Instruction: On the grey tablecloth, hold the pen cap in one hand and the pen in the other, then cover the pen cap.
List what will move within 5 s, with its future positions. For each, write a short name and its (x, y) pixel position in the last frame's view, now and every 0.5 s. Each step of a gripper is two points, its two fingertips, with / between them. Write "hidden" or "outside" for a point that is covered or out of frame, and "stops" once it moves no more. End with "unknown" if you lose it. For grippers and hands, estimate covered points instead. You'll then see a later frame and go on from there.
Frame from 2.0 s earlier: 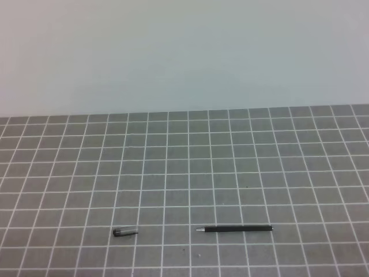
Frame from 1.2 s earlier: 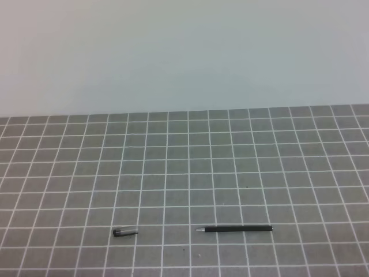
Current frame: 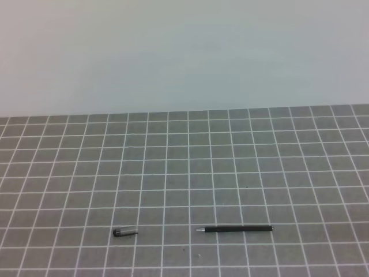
left gripper: outside outside outside outside outside outside outside (12, 228)/(28, 265) (21, 228)/(35, 263) stops
right gripper: outside outside outside outside outside (319, 232)/(351, 246) (300, 235)/(326, 241) (281, 237)/(302, 240) (269, 236)/(289, 245) (268, 233)/(287, 245) (267, 232)/(285, 245)

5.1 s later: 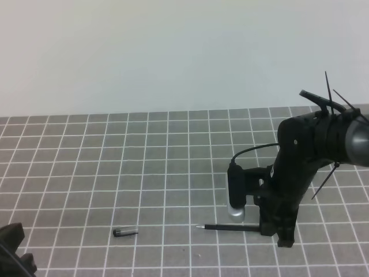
black pen: (234, 228) (238, 215) (253, 216) (247, 218) (247, 218) (244, 221) (244, 221) (243, 221) (241, 214) (236, 215) (223, 229)
translucent black pen cap: (125, 232) (125, 232) (125, 232) (125, 232) (125, 232) (125, 232) (125, 232) (124, 231) (117, 179) (100, 161) (88, 170)
left gripper: (21, 227)/(35, 261) (34, 219)/(38, 261) (58, 218)/(44, 248) (95, 197)/(68, 213) (113, 220)/(92, 233) (126, 231)/(111, 249) (124, 231)/(110, 250) (122, 232)/(110, 250) (113, 184)/(89, 217) (97, 161)/(79, 188) (85, 160)/(82, 174)
right gripper: (267, 231)/(285, 245) (274, 221)/(296, 232) (293, 227)/(314, 232) (285, 231)/(307, 234) (285, 233)/(307, 235) (284, 235)/(306, 237) (283, 236)/(304, 237) (281, 236)/(303, 238) (277, 232)/(291, 235) (269, 239)/(279, 246) (255, 256)/(265, 264)

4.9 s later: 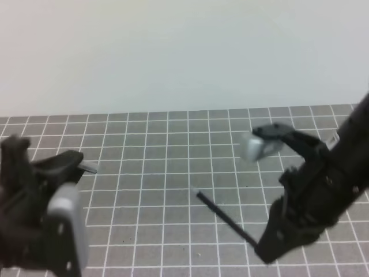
black pen: (229, 222) (199, 260) (190, 254) (178, 255) (189, 256) (178, 276) (179, 276) (186, 268) (193, 259) (185, 259) (184, 261)
translucent black pen cap: (82, 164) (110, 192) (114, 200) (125, 207) (125, 205) (124, 209) (124, 209) (125, 210) (125, 211) (125, 212) (124, 215)
left gripper: (80, 155)/(76, 168) (106, 181)/(105, 195) (111, 187)/(108, 203) (123, 194)/(120, 210) (122, 192)/(120, 208) (121, 196)/(119, 212) (121, 196)/(119, 212) (122, 197)/(119, 213) (122, 198)/(120, 214) (123, 199)/(120, 215) (121, 202)/(118, 218)
right gripper: (259, 251)/(269, 261) (238, 276)/(247, 276) (229, 276)/(238, 276) (217, 276)/(225, 276) (227, 276)/(236, 276) (220, 276)/(229, 276) (222, 276)/(231, 276) (227, 276)/(236, 276) (232, 276)/(241, 276) (227, 276)/(235, 276) (224, 276)/(233, 276)

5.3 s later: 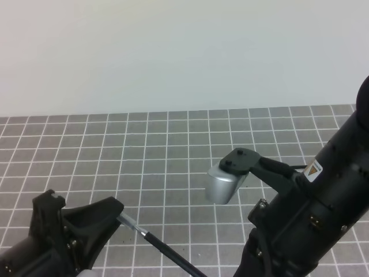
black pen: (183, 263) (183, 263) (184, 263) (184, 263) (183, 262) (181, 262) (179, 266) (178, 271) (171, 261) (170, 255) (169, 250)
translucent black pen cap: (123, 218) (125, 212) (127, 218) (135, 225) (135, 224) (136, 223) (137, 227) (139, 233) (131, 226) (132, 221) (132, 216)
left gripper: (121, 205)/(118, 220) (123, 199)/(120, 215) (125, 205)/(122, 222) (133, 212)/(129, 228) (134, 211)/(130, 227) (136, 210)/(131, 227) (138, 214)/(133, 230) (140, 218)/(134, 235) (131, 212)/(127, 229) (137, 215)/(133, 236) (143, 217)/(140, 244)
right gripper: (223, 276)/(232, 276) (224, 276)/(232, 276) (225, 276)/(234, 276) (225, 276)/(234, 276) (224, 276)/(232, 276) (221, 276)/(230, 276) (216, 276)/(225, 276) (209, 276)/(219, 276) (198, 276)/(208, 276) (198, 275)/(208, 276) (198, 274)/(208, 276)

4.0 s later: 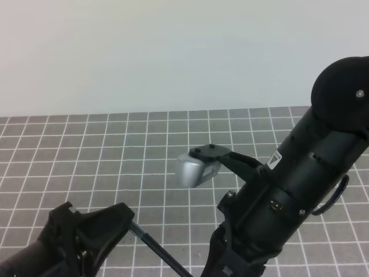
black pen: (171, 261) (170, 255) (169, 250) (172, 237) (189, 194) (226, 174) (247, 185) (238, 197) (234, 208) (234, 213) (234, 213)
translucent black pen cap: (131, 226) (132, 221) (132, 216) (138, 204) (165, 165) (213, 148) (241, 160) (233, 172) (230, 181) (229, 185) (229, 186)
left gripper: (131, 212)/(127, 229) (137, 215)/(133, 236) (143, 217)/(140, 244) (147, 221)/(145, 250) (141, 232)/(142, 249) (137, 239)/(140, 248) (108, 213)/(110, 261) (88, 194)/(91, 267) (87, 192)/(91, 265) (88, 192)/(90, 266) (89, 188)/(91, 264)
right gripper: (198, 276)/(208, 276) (198, 275)/(208, 276) (198, 274)/(208, 276) (199, 264)/(210, 270) (204, 224)/(218, 234) (231, 202)/(243, 216) (248, 213)/(255, 225) (240, 229)/(247, 235) (235, 238)/(246, 240) (229, 217)/(252, 217) (253, 170)/(275, 180)

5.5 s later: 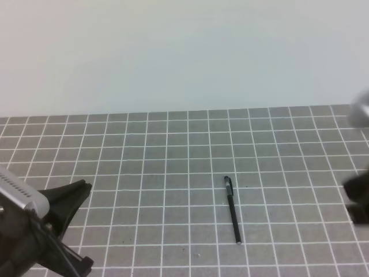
left gripper: (90, 185)/(92, 262) (90, 185)/(92, 262) (90, 185)/(92, 262) (89, 185)/(91, 262) (89, 185)/(91, 262) (89, 186)/(91, 262) (90, 186)/(92, 262) (91, 195)/(92, 265) (93, 212)/(94, 272) (76, 220)/(75, 276) (7, 199)/(0, 272)

